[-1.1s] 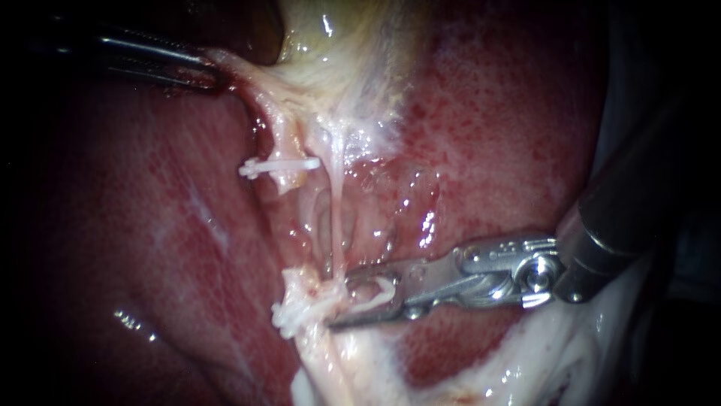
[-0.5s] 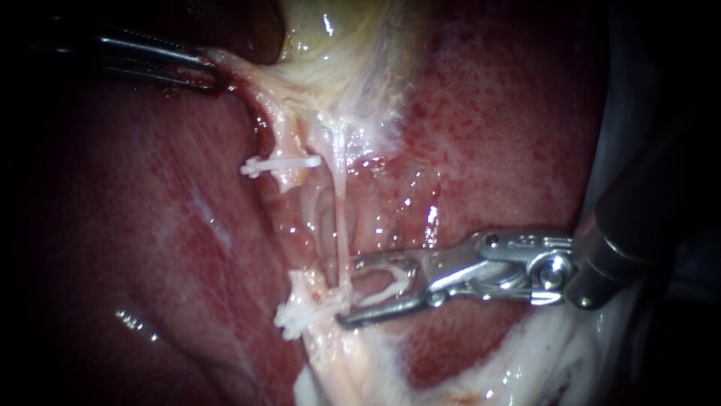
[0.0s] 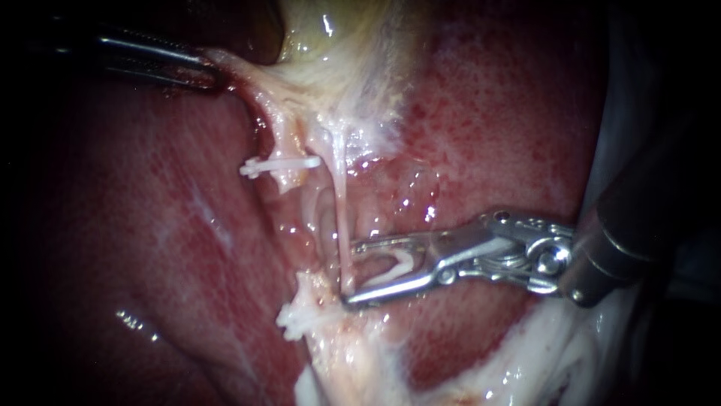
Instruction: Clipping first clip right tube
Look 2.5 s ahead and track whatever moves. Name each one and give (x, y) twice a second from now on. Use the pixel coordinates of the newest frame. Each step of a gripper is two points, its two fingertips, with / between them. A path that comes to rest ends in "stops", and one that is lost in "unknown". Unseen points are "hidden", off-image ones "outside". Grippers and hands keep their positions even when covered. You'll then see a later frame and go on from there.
white surgical clip: (382, 270) (351, 275) (343, 289) (335, 303) (328, 314) (329, 316)
right gripper: (351, 247)/(344, 301) (318, 254)/(314, 308) (304, 274)/(303, 320) (290, 294)/(293, 331) (280, 312)/(284, 340) (281, 318)/(286, 337)

